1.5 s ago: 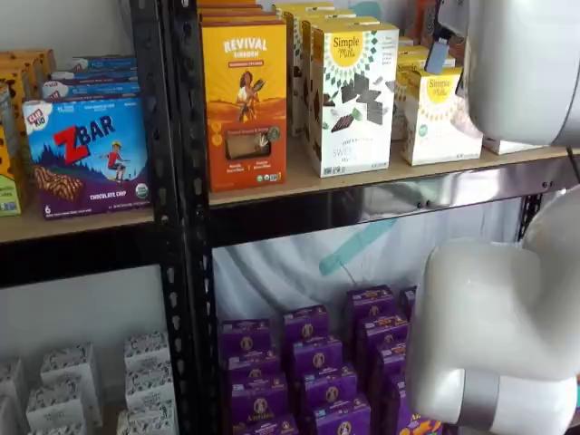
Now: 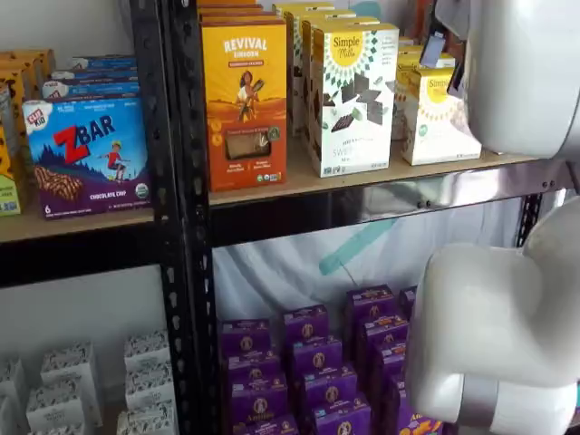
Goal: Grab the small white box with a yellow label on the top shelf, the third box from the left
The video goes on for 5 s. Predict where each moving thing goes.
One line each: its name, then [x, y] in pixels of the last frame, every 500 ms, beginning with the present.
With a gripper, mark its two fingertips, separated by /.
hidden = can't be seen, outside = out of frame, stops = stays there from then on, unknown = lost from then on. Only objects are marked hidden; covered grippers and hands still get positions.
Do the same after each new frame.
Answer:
gripper: [428, 65]/[456, 96] [419, 54]/[444, 86] [414, 50]/[437, 82] [416, 51]/[437, 84] [418, 54]/[439, 87] [416, 58]/[437, 90] [418, 63]/[440, 93] [420, 70]/[445, 100] [424, 75]/[450, 104] stops

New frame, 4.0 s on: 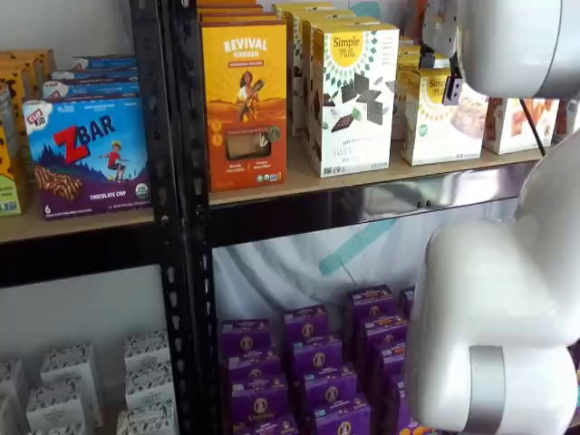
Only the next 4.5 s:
small white and yellow box: [442, 116] [442, 116] [442, 116] [442, 116] [443, 116] [444, 116] [445, 116] [451, 113] [462, 117] [469, 134]
gripper: [424, 75]/[450, 104] [424, 75]/[450, 104] [423, 75]/[449, 104] [423, 75]/[443, 104] [425, 80]/[441, 104] [427, 84]/[440, 103] [429, 89]/[438, 102] [434, 85]/[444, 99] [445, 87]/[455, 102] [453, 101]/[463, 116]

